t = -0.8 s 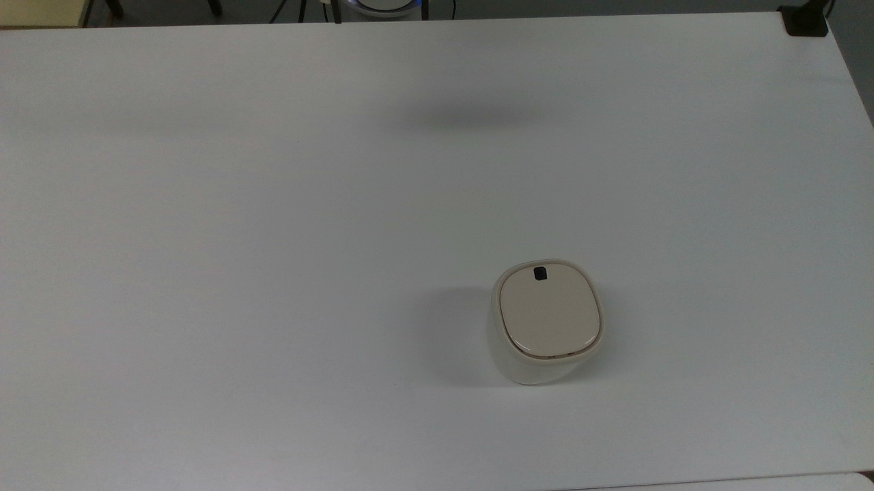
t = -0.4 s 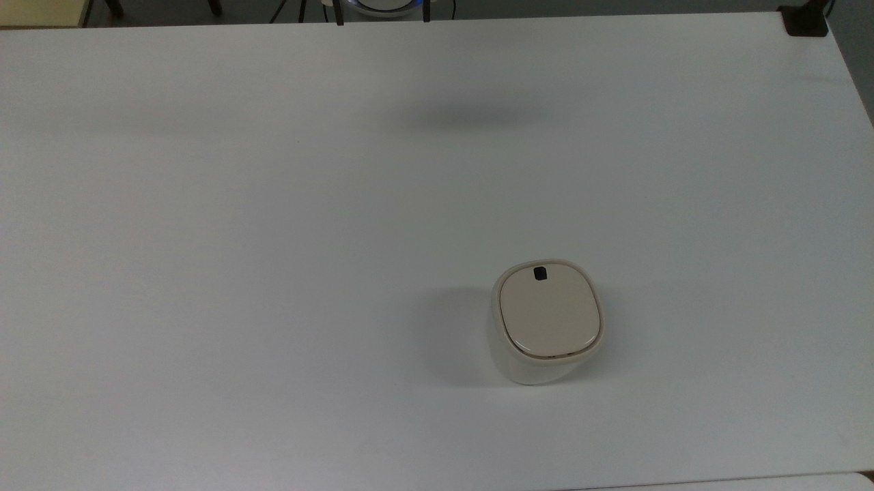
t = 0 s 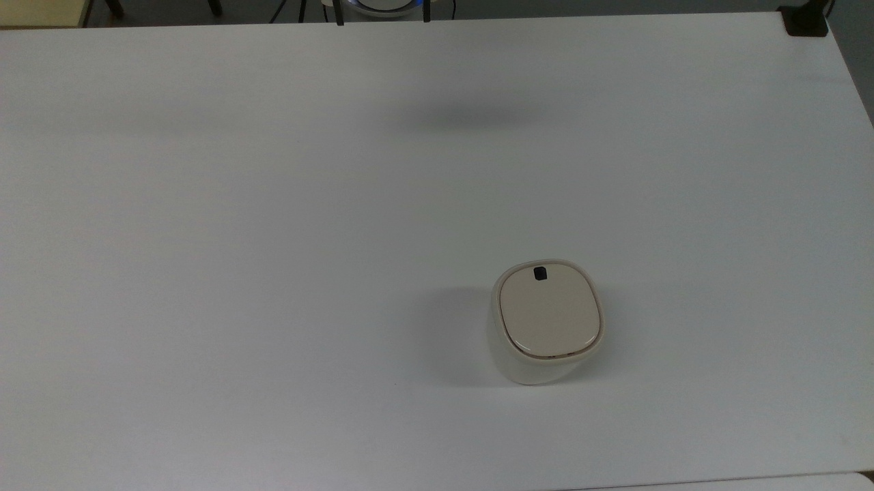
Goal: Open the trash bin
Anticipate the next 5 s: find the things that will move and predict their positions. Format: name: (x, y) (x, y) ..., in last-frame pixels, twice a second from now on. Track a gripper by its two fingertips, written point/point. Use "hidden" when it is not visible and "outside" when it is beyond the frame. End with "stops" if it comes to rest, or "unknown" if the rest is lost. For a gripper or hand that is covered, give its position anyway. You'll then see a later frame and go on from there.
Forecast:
gripper: (347, 23)/(424, 21) (348, 24)/(425, 22) (348, 25)/(425, 22) (376, 55)/(429, 48) (464, 141)/(464, 141) (503, 221)/(504, 221) (537, 267)/(537, 267) (546, 284)/(547, 284) (547, 286)/(547, 287) (480, 186)/(500, 192) (400, 23)/(473, 43)

